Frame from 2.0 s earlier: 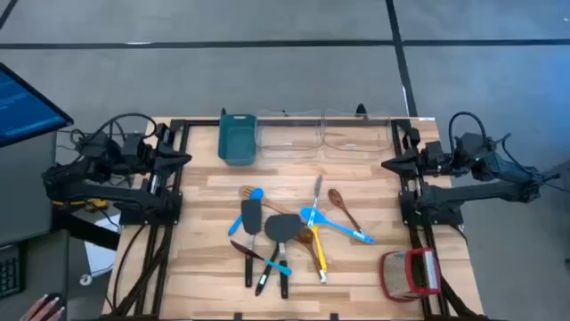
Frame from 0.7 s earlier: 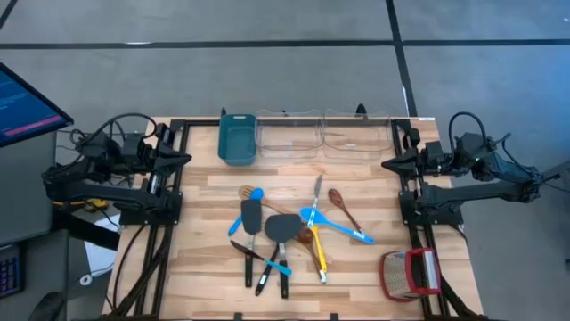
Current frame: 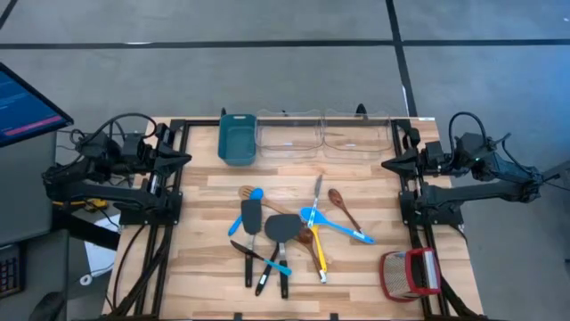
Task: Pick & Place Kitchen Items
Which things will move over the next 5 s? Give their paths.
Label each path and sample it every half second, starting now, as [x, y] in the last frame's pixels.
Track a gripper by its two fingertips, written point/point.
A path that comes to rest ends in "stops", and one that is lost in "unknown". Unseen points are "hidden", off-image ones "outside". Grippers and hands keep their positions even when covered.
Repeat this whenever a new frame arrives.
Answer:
robot's left gripper: [194, 158]/[194, 158] [194, 158]/[194, 158] [194, 158]/[194, 158] [194, 158]/[194, 158] [194, 158]/[194, 158] [194, 158]/[194, 158] [193, 157]/[193, 158] [204, 158]/[204, 159] [222, 159]/[222, 160] [230, 160]/[230, 161] [230, 160]/[230, 160]

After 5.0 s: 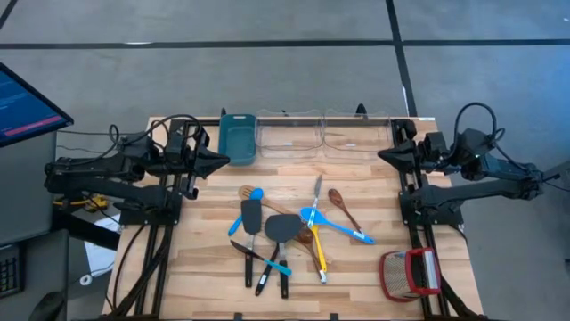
robot's right gripper: [377, 154]/[377, 154] [367, 154]/[367, 154] [356, 151]/[356, 151] [336, 150]/[336, 150] [321, 159]/[321, 159] [313, 169]/[313, 169] [311, 180]/[311, 180] [318, 186]/[318, 186] [328, 201]/[328, 201] [314, 198]/[314, 198] [313, 194]/[313, 192]

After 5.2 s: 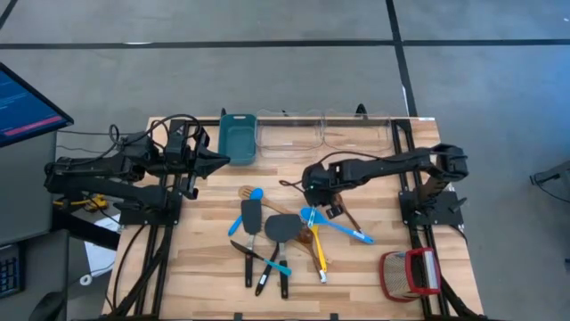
white-handled table knife: [315, 201] [314, 200] [313, 199] [312, 199] [304, 180] [299, 148] [298, 128] [293, 133] stops
robot's left gripper: [230, 160]/[230, 160] [230, 160]/[230, 160] [231, 160]/[231, 161] [232, 161]/[231, 162] [232, 161]/[232, 162] [231, 161]/[231, 161] [230, 158]/[230, 159] [238, 151]/[238, 152] [256, 132]/[258, 136] [258, 128]/[259, 135] [256, 123]/[257, 129]
robot's right gripper: [316, 199]/[313, 194] [316, 203]/[311, 193] [316, 207]/[312, 199] [315, 203]/[312, 198] [308, 185]/[308, 184] [300, 145]/[300, 144] [294, 120]/[295, 119] [286, 137]/[286, 136] stops

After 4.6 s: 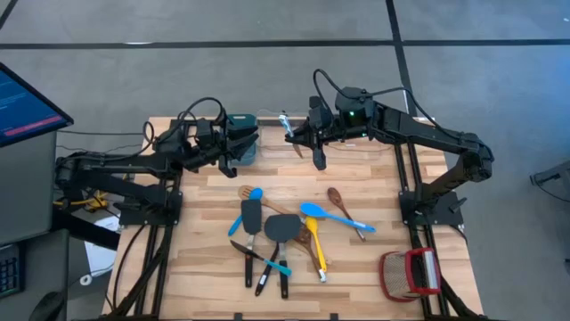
robot's left gripper: [258, 128]/[259, 135] [256, 123]/[257, 129] [262, 124]/[262, 129] [282, 122]/[282, 129] [283, 123]/[283, 131] [283, 121]/[283, 129] [288, 127]/[288, 135] [290, 128]/[290, 134] [290, 131]/[290, 132] [290, 131]/[290, 132] [290, 125]/[290, 125]

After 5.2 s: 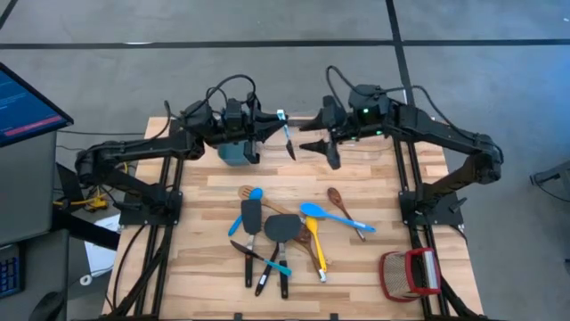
white-handled table knife: [288, 135] [255, 109] [240, 109] [240, 122] [236, 132] [233, 131] [232, 131] [237, 138] stops
robot's left gripper: [287, 119]/[287, 119] [259, 94]/[259, 94] [247, 90]/[247, 90] [248, 103]/[249, 103] [242, 116]/[242, 116] [238, 115]/[239, 115] [236, 115]/[237, 115] [236, 115]/[239, 116] [254, 112]/[255, 113] [239, 105]/[239, 105] [247, 137]/[247, 138]
robot's right gripper: [300, 147]/[300, 131] [329, 136]/[329, 127] [323, 141]/[323, 135] [320, 145]/[320, 139] [320, 145]/[320, 139] [320, 145]/[320, 139] [320, 145]/[320, 139] [320, 145]/[320, 139] [320, 145]/[320, 139] [326, 143]/[326, 136] [326, 142]/[326, 136]

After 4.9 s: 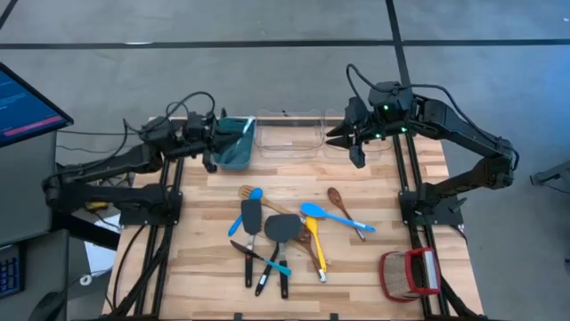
robot's left gripper: [244, 134]/[244, 134] [257, 141]/[257, 142] [272, 148]/[272, 148] [276, 151]/[276, 151] [276, 151]/[276, 151] [276, 151]/[276, 151] [276, 154]/[276, 154] [290, 176]/[290, 176] [319, 191]/[319, 192] [310, 206]/[310, 206] [305, 218]/[305, 218]
robot's right gripper: [326, 142]/[326, 136] [331, 146]/[331, 140] [373, 138]/[373, 137] [396, 139]/[396, 139] [368, 155]/[368, 154] [365, 157]/[365, 157] stops

